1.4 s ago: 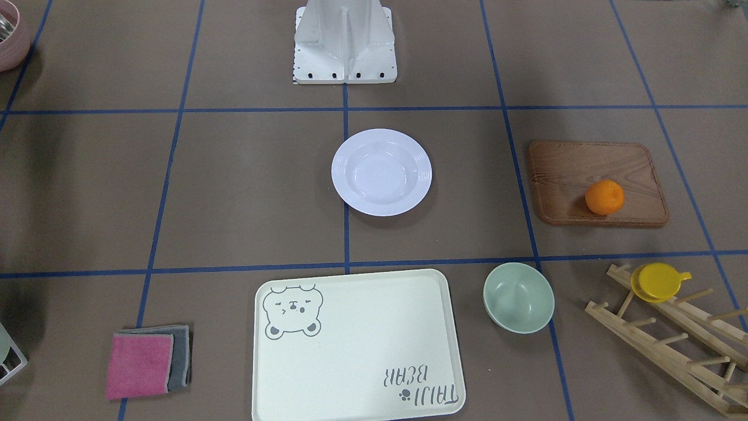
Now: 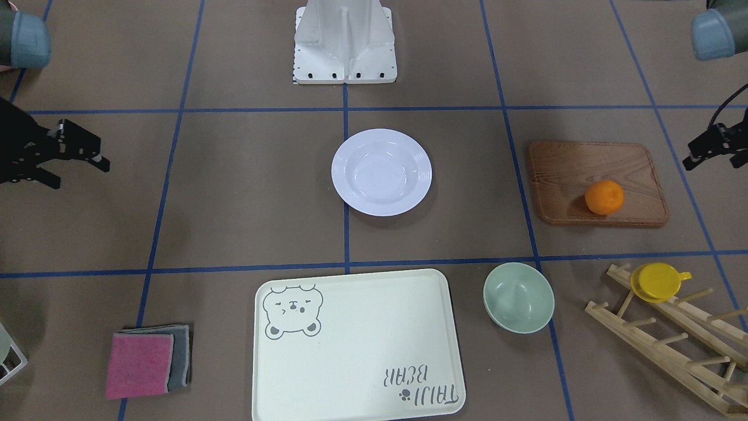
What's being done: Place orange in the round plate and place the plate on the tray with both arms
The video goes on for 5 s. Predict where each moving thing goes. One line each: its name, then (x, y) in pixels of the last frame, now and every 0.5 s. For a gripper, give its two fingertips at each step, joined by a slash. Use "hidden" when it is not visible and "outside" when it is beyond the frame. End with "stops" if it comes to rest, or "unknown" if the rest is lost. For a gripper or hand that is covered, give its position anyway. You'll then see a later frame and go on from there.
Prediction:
orange: (604, 198) (604, 198) (604, 198) (604, 198) (604, 198) (603, 198) (593, 196) (555, 194) (487, 176) (418, 159) (392, 156)
robot's left gripper: (731, 165)/(687, 167) (683, 189)/(641, 191) (662, 206)/(623, 209) (645, 205)/(607, 208) (626, 200)/(590, 204) (620, 200)/(585, 204) (611, 201)/(583, 204) (569, 195)/(538, 200) (473, 179)/(441, 186) (428, 159)/(397, 165) (421, 158)/(382, 163)
robot's right gripper: (109, 169)/(63, 185) (184, 145)/(145, 167) (241, 138)/(207, 163) (272, 130)/(239, 156) (286, 126)/(255, 152) (288, 126)/(257, 152) (291, 127)/(260, 152) (298, 136)/(267, 161) (313, 139)/(285, 163) (321, 139)/(295, 161) (319, 143)/(295, 166)

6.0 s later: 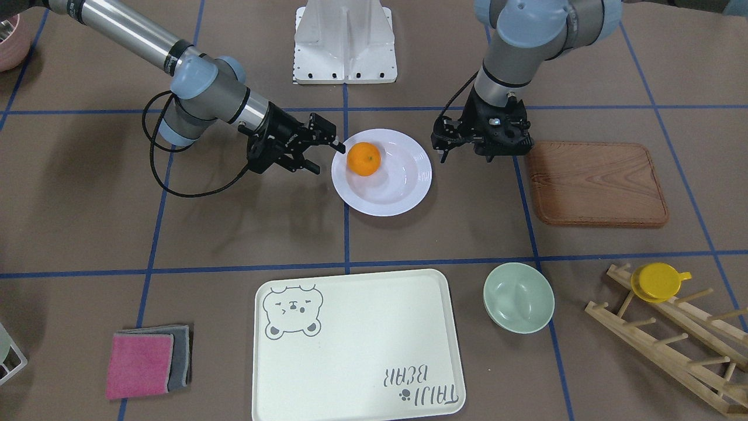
orange: (363, 159) (363, 159) (371, 157) (380, 158) (390, 171) (401, 185) (408, 203) (394, 259) (379, 316) (369, 339) (361, 341)
white round plate: (381, 172) (381, 172) (387, 170) (392, 170) (392, 177) (392, 183) (391, 196) (378, 249) (364, 302) (354, 325) (346, 329)
robot's left gripper: (487, 159)/(444, 159) (492, 159)/(449, 160) (493, 160)/(450, 160) (494, 160)/(452, 161) (495, 160)/(453, 160) (529, 158)/(485, 157) (583, 163)/(537, 160) (608, 168)/(561, 163) (611, 168)/(564, 163) stops
robot's right gripper: (343, 152)/(320, 171) (350, 156)/(326, 175) (353, 159)/(335, 174) (351, 163)/(347, 165) (352, 161)/(350, 163) (355, 159)/(354, 160) (350, 174)/(349, 175) (344, 225)/(343, 226) (336, 266)/(335, 266) (321, 291)/(320, 290) (323, 297)/(310, 294)

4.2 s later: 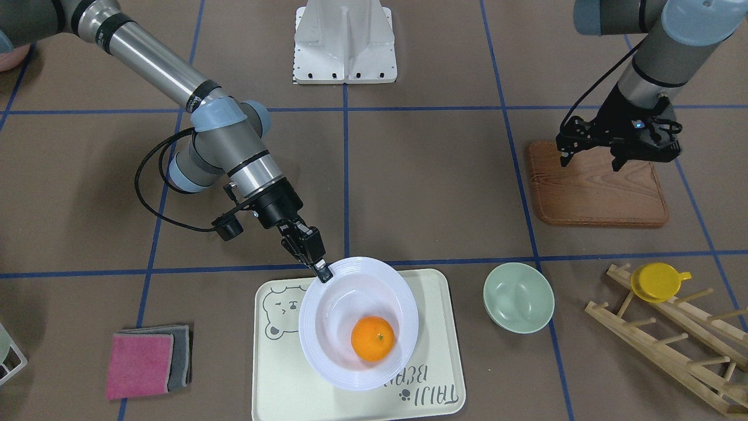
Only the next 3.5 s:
orange: (373, 338) (366, 340) (359, 341) (352, 339) (349, 324) stops
white round plate: (359, 323) (351, 327) (343, 330) (337, 334) stops
robot's left gripper: (612, 168)/(564, 163) (613, 168)/(565, 163) (615, 168)/(568, 163) (641, 168)/(591, 163) (721, 155)/(668, 146) outside/(730, 133) outside/(740, 130) outside/(743, 126)
robot's right gripper: (329, 280)/(328, 280) (321, 292)/(319, 292) (322, 290)/(294, 285) (285, 259)/(241, 258) (192, 221)/(135, 224) (68, 195)/(7, 205) outside outside

